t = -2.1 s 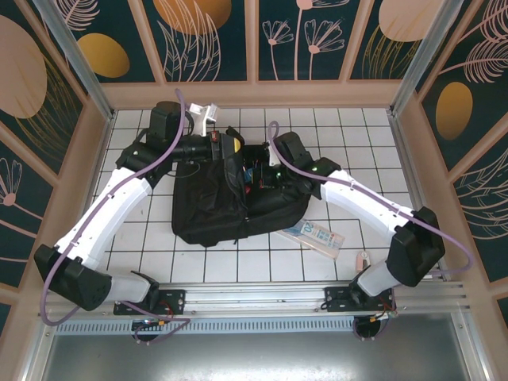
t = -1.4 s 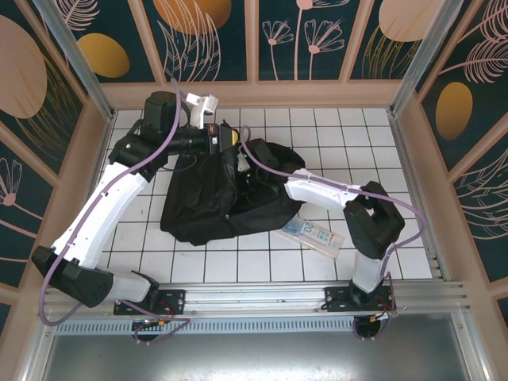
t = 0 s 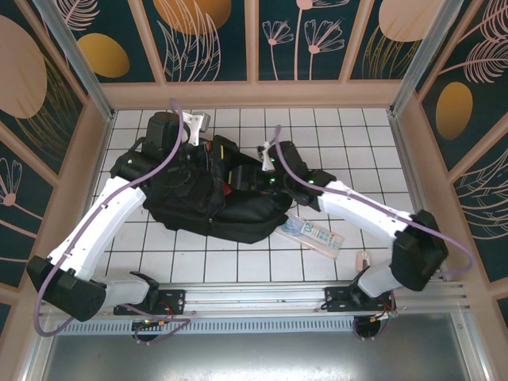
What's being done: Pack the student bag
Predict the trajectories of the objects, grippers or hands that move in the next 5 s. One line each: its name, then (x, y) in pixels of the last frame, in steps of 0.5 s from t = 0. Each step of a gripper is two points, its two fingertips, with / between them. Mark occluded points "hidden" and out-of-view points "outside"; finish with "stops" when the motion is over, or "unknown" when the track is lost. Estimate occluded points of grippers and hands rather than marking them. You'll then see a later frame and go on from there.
clear plastic stationery case with blue label: (309, 235) (309, 235) (309, 235) (304, 226) (298, 215) (292, 205) (301, 190) (314, 174) (311, 164) (284, 161) hidden
robot's left gripper: (220, 150)/(221, 150) (229, 150)/(230, 150) (229, 151)/(230, 151) (229, 151)/(230, 151) (227, 150)/(227, 150) (227, 151)/(227, 151) (226, 151)/(227, 151) (222, 150)/(222, 150) (218, 143)/(219, 143) (217, 142)/(218, 142) (216, 132)/(216, 131)
robot's right gripper: (232, 179)/(251, 182) (316, 202)/(338, 218) (324, 231)/(341, 253) (322, 234)/(337, 253) (308, 205)/(319, 220) (305, 195)/(312, 207) (300, 197)/(303, 202) (315, 195)/(315, 196) (333, 157)/(334, 158) (307, 159)/(307, 159) (275, 170)/(275, 170)

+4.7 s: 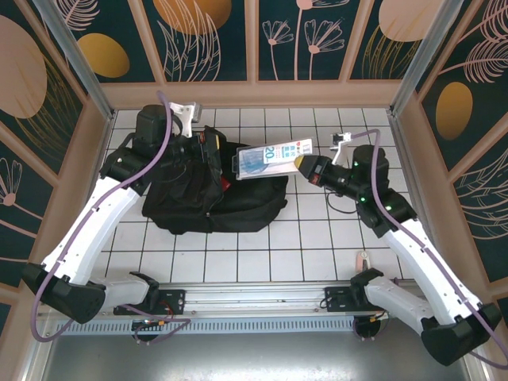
black backpack: (214, 184) (219, 184) (224, 184) (228, 187) (232, 191) (236, 194) (238, 191) (241, 188) (241, 188) (238, 192) (238, 194)
robot's left gripper: (216, 140)/(217, 140) (219, 132)/(220, 132) (224, 133)/(224, 133) (225, 134)/(226, 134) (231, 144)/(231, 144) (268, 179)/(278, 181) (190, 195)/(208, 185) (185, 242)/(199, 228) (183, 197)/(196, 183) (178, 186)/(194, 174) (155, 191)/(170, 175)
robot's right gripper: (297, 161)/(297, 161) (262, 172)/(262, 172) (227, 166)/(229, 167) (222, 164)/(242, 173) (268, 139)/(289, 148) (295, 150)/(315, 160) (265, 136)/(284, 144) (261, 146)/(280, 152) (270, 167)/(285, 178) (276, 178)/(293, 188) (216, 188)/(235, 181)

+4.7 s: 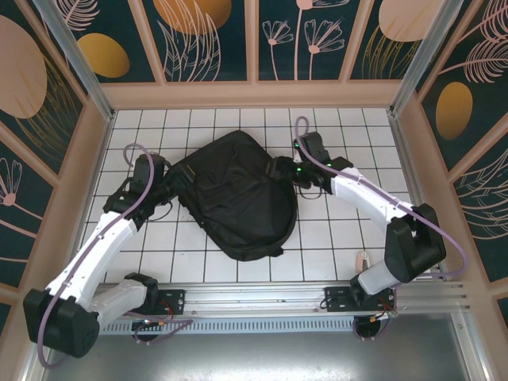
black backpack: (238, 194) (238, 194) (237, 194) (237, 194) (237, 194) (238, 194) (238, 193) (239, 191) (238, 190) (244, 181) (258, 185)
robot's left gripper: (171, 187)/(187, 174) (148, 194)/(162, 175) (150, 201)/(160, 181) (152, 200)/(162, 181) (156, 198)/(165, 180) (175, 202)/(184, 186) (182, 197)/(185, 191) (185, 187)/(185, 186) (184, 183)/(184, 183) (192, 169)/(192, 169) (202, 141)/(214, 132)
robot's right gripper: (271, 171)/(290, 177) (189, 206)/(206, 193) (187, 219)/(195, 210) (193, 217)/(195, 214) (199, 216)/(199, 216) (204, 217)/(204, 217) (204, 219)/(205, 219) (217, 226)/(217, 225) (234, 238)/(234, 237) (250, 234)/(251, 234) (225, 216)/(225, 215)

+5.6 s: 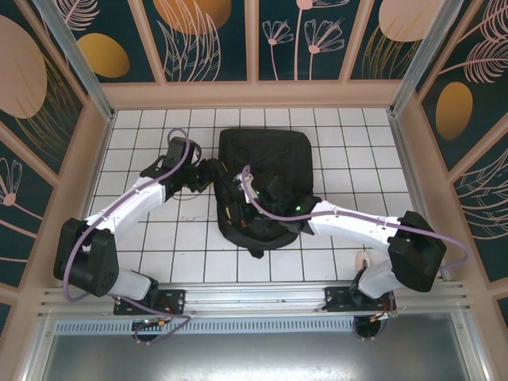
black backpack: (264, 187) (264, 187) (264, 186) (264, 185) (263, 182) (263, 180) (256, 176) (253, 174) (251, 172) stops
robot's left gripper: (213, 179)/(223, 171) (212, 182)/(222, 175) (216, 181)/(216, 181) (214, 180)/(214, 180) (212, 179)/(213, 179) (217, 161)/(224, 156) (183, 160)/(195, 153) (193, 190)/(203, 185) (197, 185)/(198, 185) (191, 181)/(191, 181) (187, 180)/(188, 180)
robot's right gripper: (229, 210)/(229, 210) (229, 211)/(229, 211) (232, 217)/(233, 217) (248, 229)/(248, 229) (271, 222)/(271, 221) (246, 231)/(247, 231) (214, 206)/(214, 206) (211, 207)/(212, 207) (211, 209)/(212, 209) (226, 223)/(227, 222) (259, 214)/(259, 214)

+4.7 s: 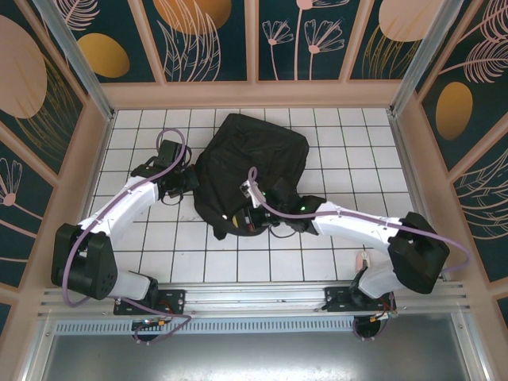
black backpack: (250, 173) (248, 171) (256, 161) (263, 170) (268, 175) stops
robot's left gripper: (191, 182)/(191, 182) (187, 178)/(187, 178) (197, 158)/(198, 158) (189, 148)/(203, 142) (198, 181)/(209, 175) (203, 182)/(204, 182) (199, 185)/(207, 181) (205, 185)/(206, 185) (203, 185)/(203, 185) stops
robot's right gripper: (235, 221)/(236, 221) (265, 213)/(265, 213) (252, 214)/(253, 213) (232, 202)/(233, 202) (230, 202)/(230, 202) (233, 206)/(233, 206) (236, 209)/(236, 209) (236, 209)/(236, 209) (246, 218)/(247, 218) (269, 213)/(270, 213) (281, 212)/(282, 212)

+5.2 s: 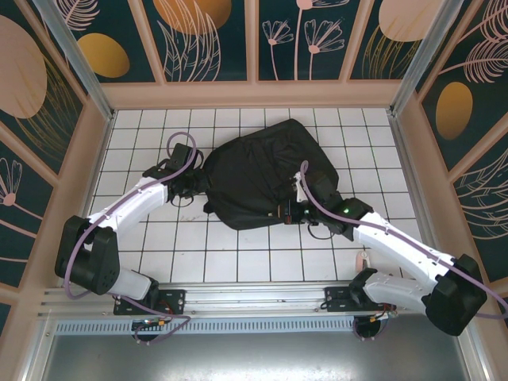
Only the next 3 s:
robot's left gripper: (199, 186)/(206, 183) (191, 181)/(207, 174) (171, 162)/(198, 155) (134, 185)/(163, 176) (134, 182)/(162, 175) (134, 175)/(163, 170) (135, 174)/(163, 170)
robot's right gripper: (280, 211)/(281, 211) (252, 193)/(263, 193) (268, 159)/(295, 155) (341, 145)/(372, 153) (362, 185)/(388, 196) (349, 178)/(375, 184) (348, 168)/(374, 175)

